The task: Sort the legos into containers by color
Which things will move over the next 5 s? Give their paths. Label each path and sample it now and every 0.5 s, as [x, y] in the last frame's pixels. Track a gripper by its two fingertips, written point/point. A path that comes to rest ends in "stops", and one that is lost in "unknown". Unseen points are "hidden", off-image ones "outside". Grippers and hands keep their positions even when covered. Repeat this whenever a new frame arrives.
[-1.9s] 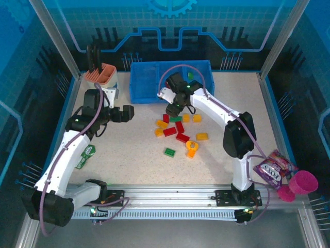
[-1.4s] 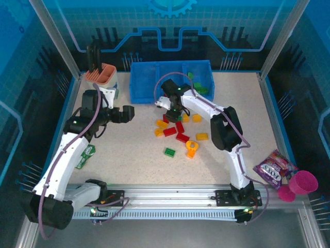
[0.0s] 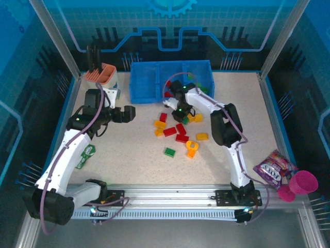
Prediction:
long green lego brick: [183, 118] hidden hidden hidden hidden [197, 86] [197, 86] [197, 86] [197, 86] hidden hidden
robot's right gripper: [177, 116]/[179, 113] [201, 83]/[205, 82] [192, 73]/[197, 72] [192, 78]/[198, 77] [191, 79]/[199, 77] [173, 99]/[181, 95] [160, 148]/[167, 141] [161, 154]/[168, 145] [165, 154]/[169, 149] [188, 116]/[193, 114] [193, 83]/[198, 81]

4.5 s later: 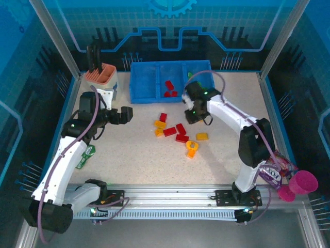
robot's left gripper: [113, 108]/[131, 108] [112, 108]/[130, 108] [121, 111]/[138, 111] [150, 112]/[166, 117] [179, 117]/[192, 124] [188, 113]/[201, 120] [189, 115]/[201, 120] [187, 114]/[197, 118] [189, 114]/[194, 116] [176, 111]/[181, 112] [145, 85]/[151, 85]
robot's right gripper: [188, 117]/[192, 115] [193, 83]/[198, 82] [192, 84]/[199, 83] [192, 85]/[200, 83] [201, 86]/[213, 84] [213, 105]/[225, 104] [214, 104]/[227, 104] [213, 105]/[225, 106] [212, 107]/[225, 107] stops

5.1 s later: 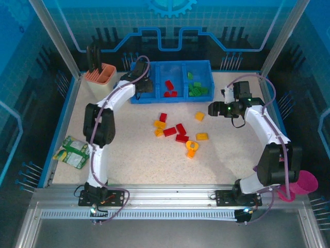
robot's left gripper: [145, 86]/[150, 85] [146, 85]/[153, 84] [142, 90]/[151, 88] [151, 86]/[164, 87] [191, 104]/[203, 109] [196, 107]/[209, 112] [195, 114]/[207, 119] [199, 114]/[206, 117] [189, 118]/[196, 120] [146, 80]/[154, 79] [144, 85]/[151, 82]
robot's right gripper: [210, 107]/[223, 107] [209, 108]/[223, 108] [208, 108]/[223, 109] [209, 110]/[223, 111] [219, 108]/[237, 110] [223, 111]/[241, 115] [223, 112]/[241, 116] [223, 113]/[240, 117] [223, 114]/[241, 118] [219, 118]/[235, 122] [215, 121]/[232, 123]

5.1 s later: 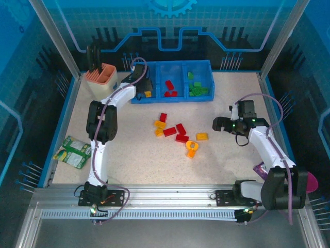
robot's left gripper: [143, 85]/[150, 83] [142, 88]/[151, 85] [139, 84]/[153, 83] [151, 110]/[166, 113] [155, 117]/[170, 120] [155, 122]/[170, 125] [157, 121]/[171, 123] [157, 122]/[169, 124] [157, 122]/[168, 123] [148, 116]/[159, 116] [138, 87]/[148, 84]
robot's right gripper: [216, 121]/[233, 123] [215, 120]/[232, 122] [212, 121]/[229, 122] [208, 118]/[225, 120] stops

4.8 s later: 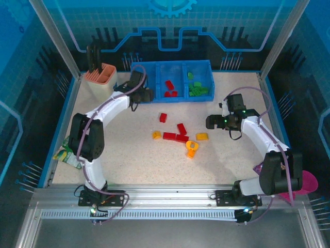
red lego brick: [169, 136] [169, 136] [169, 136] [169, 136] [169, 136] [169, 136] [169, 136] [169, 136] [169, 136] [163, 135] [161, 135]
red lego brick: [182, 138] [182, 138] [182, 138] [182, 138] [182, 138] [182, 138] [182, 138] [182, 138] [182, 138] [175, 138] [173, 137]
robot's left gripper: [140, 95]/[151, 94] [144, 83]/[154, 80] [147, 81]/[156, 77] [144, 82]/[155, 77] [160, 92]/[173, 96] [195, 121]/[204, 132] [207, 132]/[213, 145] [206, 131]/[211, 141] [205, 134]/[208, 139] [192, 133]/[196, 137] [163, 87]/[168, 88]
robot's right gripper: [209, 120]/[226, 120] [209, 121]/[226, 121] [209, 122]/[226, 123] [205, 122]/[222, 122] [216, 111]/[234, 113] [219, 105]/[237, 107] [219, 108]/[237, 108] [219, 109]/[237, 110] [218, 109]/[236, 109] [223, 108]/[240, 110] [222, 109]/[239, 110]

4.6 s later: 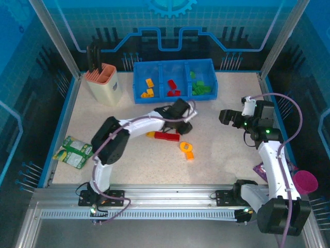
robot's left gripper: [188, 124]/[191, 127] [152, 82]/[157, 82] [147, 74]/[152, 72] [146, 79]/[153, 78] [144, 82]/[153, 80] [164, 123]/[176, 126] [180, 148]/[193, 151] [184, 145]/[198, 147] [186, 144]/[199, 147] [186, 145]/[194, 147] [181, 149]/[193, 152]
robot's right gripper: [223, 109]/[239, 110] [222, 109]/[238, 110] [220, 110]/[236, 111] [215, 110]/[231, 110] [213, 109]/[229, 108] [213, 110]/[229, 110] [211, 111]/[226, 110] [208, 112]/[222, 111] stops

